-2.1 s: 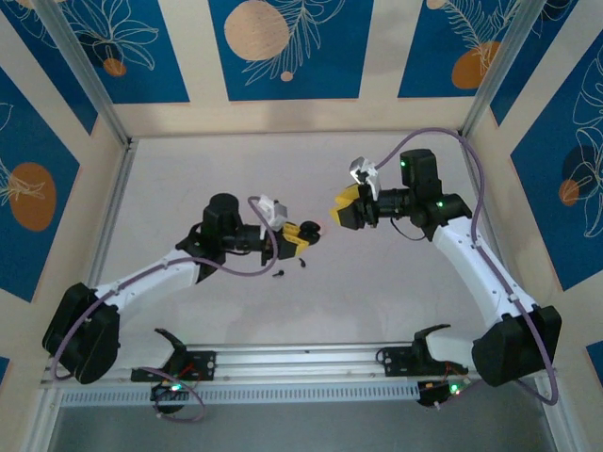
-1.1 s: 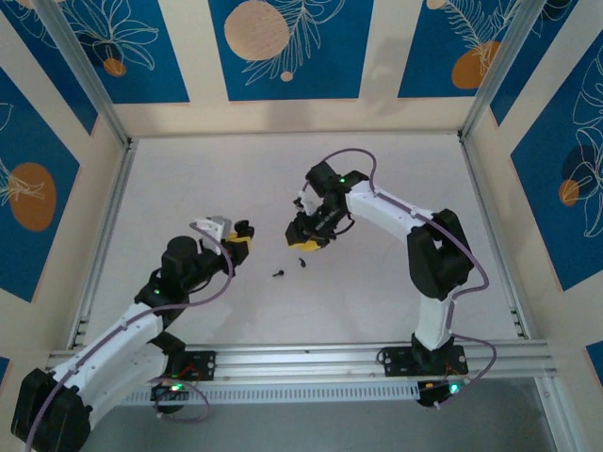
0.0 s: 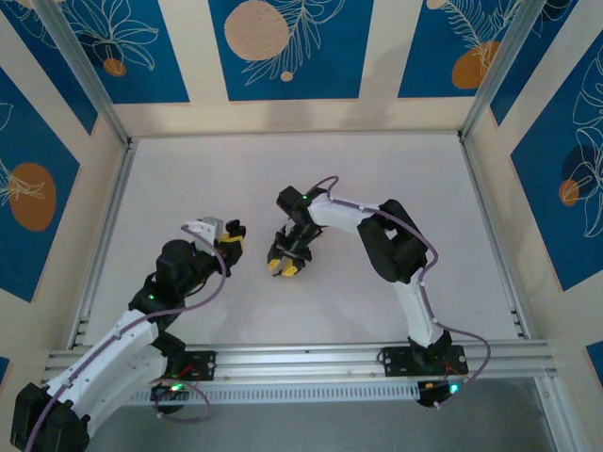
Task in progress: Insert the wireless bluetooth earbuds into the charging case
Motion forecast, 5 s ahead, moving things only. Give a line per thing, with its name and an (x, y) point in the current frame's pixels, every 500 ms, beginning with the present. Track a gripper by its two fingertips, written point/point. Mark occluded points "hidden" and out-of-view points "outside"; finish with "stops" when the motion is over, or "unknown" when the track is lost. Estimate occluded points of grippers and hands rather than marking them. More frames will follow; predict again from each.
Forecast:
black charging case: (236, 231) (236, 231) (236, 231) (236, 232) (236, 233) (248, 237) (267, 230) (283, 228) (292, 227) stops
black earbud: (279, 274) (279, 274) (279, 274) (278, 274) (277, 274) (284, 257) (299, 224) (304, 211) (301, 214) (301, 219) (299, 224)
robot's left gripper: (235, 236)/(240, 237) (235, 236)/(240, 238) (235, 236)/(240, 238) (235, 237)/(240, 238) (236, 238)/(241, 240) (247, 243)/(251, 245) (267, 236)/(270, 239) (281, 234)/(283, 238) (290, 230)/(291, 235) stops
robot's right gripper: (272, 269)/(283, 274) (273, 270)/(285, 275) (275, 272)/(285, 275) (275, 272)/(283, 275) (277, 271)/(281, 273) (285, 254)/(289, 255) (302, 222)/(305, 221) (307, 207)/(310, 206) (303, 214)/(305, 212) (304, 219)/(306, 216) (301, 224)/(302, 221)

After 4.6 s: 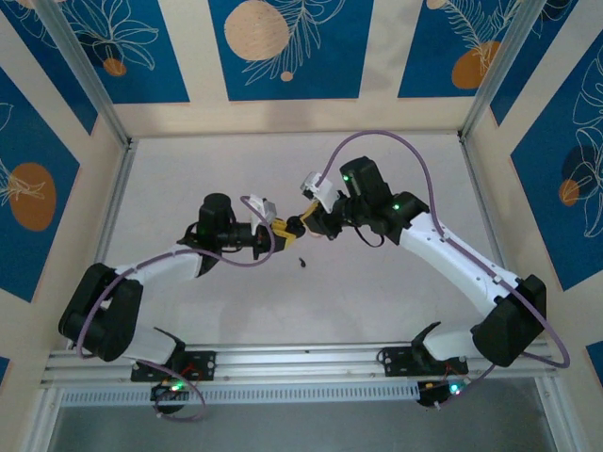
black charging case: (295, 227) (295, 227) (296, 228) (296, 229) (292, 229) (281, 231) (270, 234) (266, 235) stops
black earbud: (301, 220) (299, 225) (297, 229) (294, 234) hidden hidden hidden hidden hidden hidden hidden
black earbud: (302, 263) (302, 263) (302, 263) (302, 263) (302, 263) (302, 263) (302, 263) (302, 263) (303, 263) (311, 263) (323, 263)
robot's left gripper: (293, 231)/(294, 236) (294, 230)/(295, 235) (294, 231)/(295, 236) (294, 233)/(295, 238) (293, 231)/(294, 237) (280, 235)/(283, 240) (266, 238)/(270, 243) (263, 238)/(267, 244) stops
robot's right gripper: (303, 220)/(305, 217) (301, 225)/(302, 221) (299, 227)/(300, 224) (295, 234)/(297, 227) (296, 234)/(301, 223) (315, 231)/(323, 226) (312, 254)/(321, 253) (298, 258)/(307, 257) (286, 257)/(294, 256) (292, 259)/(301, 257) (306, 261)/(316, 259)

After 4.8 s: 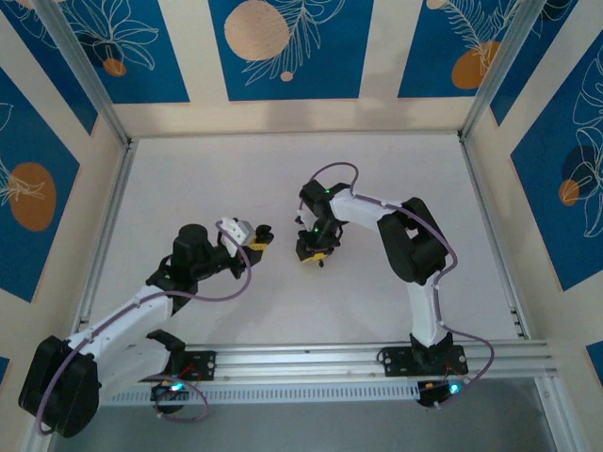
black earbud: (321, 263) (325, 263) (329, 264) (334, 261) (334, 254) stops
robot's right gripper: (304, 261)/(313, 259) (311, 255)/(322, 254) (321, 266)/(331, 265) (328, 267)/(337, 266) (334, 253)/(344, 253) (326, 241)/(336, 239) (324, 245)/(336, 244) (326, 254)/(337, 253) (326, 257)/(336, 256) (329, 244)/(339, 241) (326, 253)/(335, 250)

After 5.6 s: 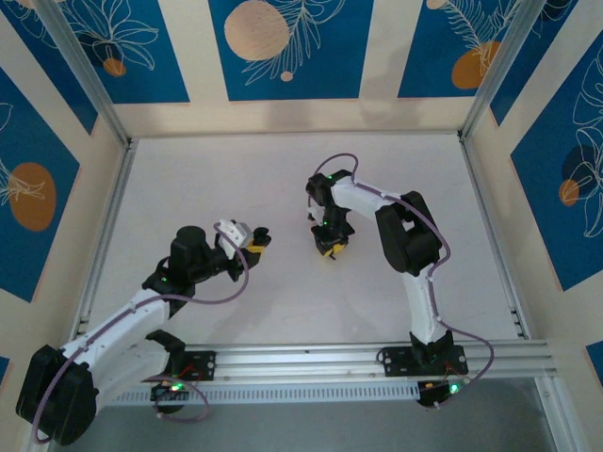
black charging case: (261, 237) (263, 238) (271, 236) (281, 230) (288, 224) (290, 220) (292, 216) (293, 215) stops
black earbud: (332, 255) (330, 247) (322, 226) (310, 213) (299, 210) (295, 216) (295, 216) (296, 215) hidden hidden hidden
robot's left gripper: (258, 241)/(263, 247) (258, 241)/(263, 247) (267, 240)/(271, 245) (281, 234)/(284, 239) (287, 228)/(290, 233) (288, 225)/(292, 231) (291, 221)/(295, 226) stops
robot's right gripper: (327, 254)/(334, 251) (330, 252)/(333, 251) (320, 220)/(324, 220) (309, 203)/(312, 203) (299, 199)/(302, 198) (296, 212)/(298, 211) (296, 209)/(299, 208) (298, 209)/(301, 208) (299, 211)/(302, 210) (299, 211)/(306, 208) (308, 203)/(318, 198)

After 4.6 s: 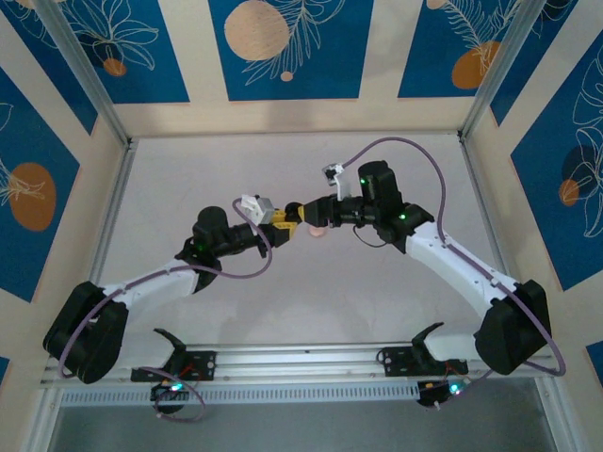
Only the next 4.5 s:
black charging case: (294, 213) (298, 216) (299, 218) (297, 217) (296, 218) (297, 229) stops
robot's left gripper: (293, 218)/(297, 224) (295, 220)/(298, 226) (298, 222)/(301, 228) (294, 217)/(298, 222) (294, 225)/(299, 225) (289, 230)/(295, 228) (260, 224)/(274, 222) (168, 222)/(205, 220) (180, 226)/(214, 229) (169, 213)/(203, 211)
robot's right gripper: (300, 210)/(309, 207) (309, 200)/(318, 196) (299, 207)/(302, 206) (313, 203)/(317, 202) (327, 204)/(335, 208) (330, 208)/(338, 213) (350, 201)/(364, 209) (401, 216)/(429, 225) (399, 210)/(428, 214) (389, 210)/(418, 210)

